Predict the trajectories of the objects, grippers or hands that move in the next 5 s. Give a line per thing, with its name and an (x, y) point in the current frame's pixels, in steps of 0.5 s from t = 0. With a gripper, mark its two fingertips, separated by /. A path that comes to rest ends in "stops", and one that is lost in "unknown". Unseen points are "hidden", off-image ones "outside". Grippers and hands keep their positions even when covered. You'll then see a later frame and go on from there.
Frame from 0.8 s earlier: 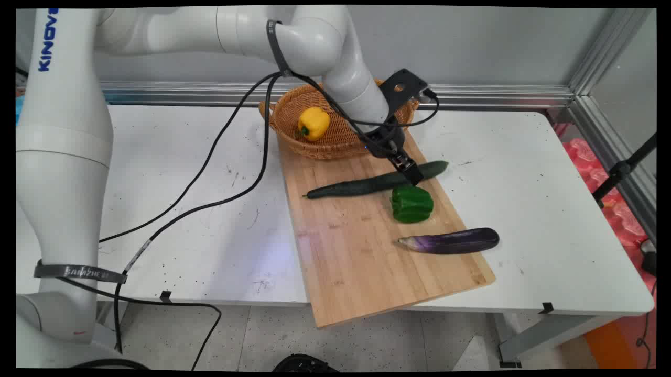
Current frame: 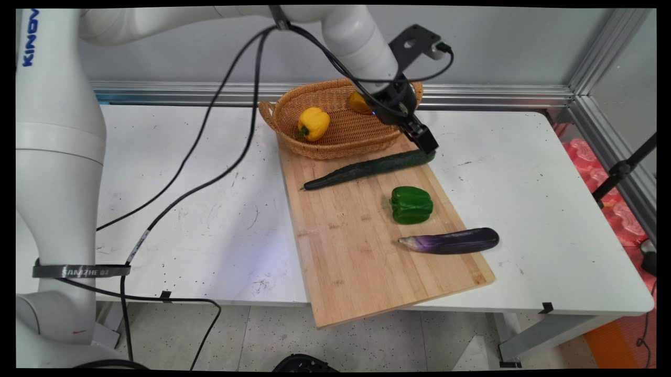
black robot gripper: (432, 150)/(427, 140) (375, 150)/(371, 141) (325, 145)/(322, 135) (308, 125)/(306, 116) (322, 108)/(319, 100) (342, 101)/(337, 91) (353, 105)/(349, 91) (361, 107)/(356, 91) (361, 111)/(357, 94) (361, 115)/(358, 97) (364, 116)/(360, 99)

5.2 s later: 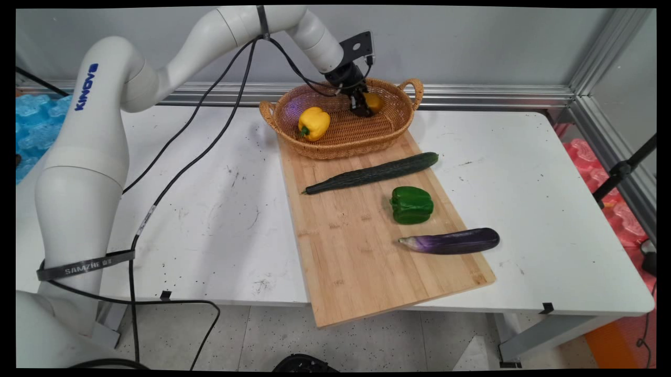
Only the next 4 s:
brown potato: (366, 103) (374, 98) (389, 91) (404, 101) (393, 135) (382, 170) (370, 198) (359, 210) (354, 217)
black robot gripper: (365, 115)/(361, 99) (373, 111)/(369, 96) (389, 105)/(384, 89) (407, 114)/(402, 98) (396, 150)/(390, 132) (385, 186)/(379, 167) (370, 213)/(366, 194) (359, 227)/(354, 207) (353, 233)/(349, 213)

